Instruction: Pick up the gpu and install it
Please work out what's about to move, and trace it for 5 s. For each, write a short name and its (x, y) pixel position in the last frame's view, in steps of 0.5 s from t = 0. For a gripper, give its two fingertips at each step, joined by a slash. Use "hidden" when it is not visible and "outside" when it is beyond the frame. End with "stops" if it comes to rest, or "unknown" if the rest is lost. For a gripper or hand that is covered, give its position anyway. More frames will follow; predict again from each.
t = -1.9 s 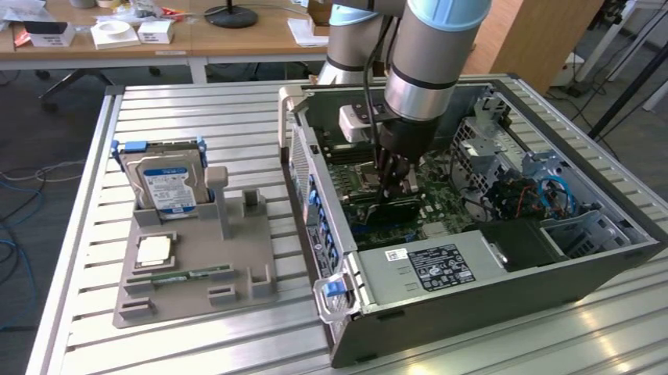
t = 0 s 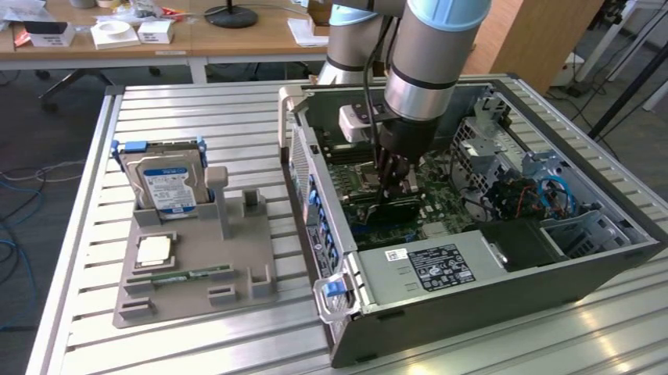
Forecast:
gripper: (381, 201)/(381, 201) (382, 197)/(382, 197) (384, 192)/(384, 192) (386, 186)/(386, 187) (388, 181)/(388, 181) (390, 175)/(390, 175) (392, 169)/(392, 169) (394, 163)/(394, 163) (395, 158)/(395, 158) stops

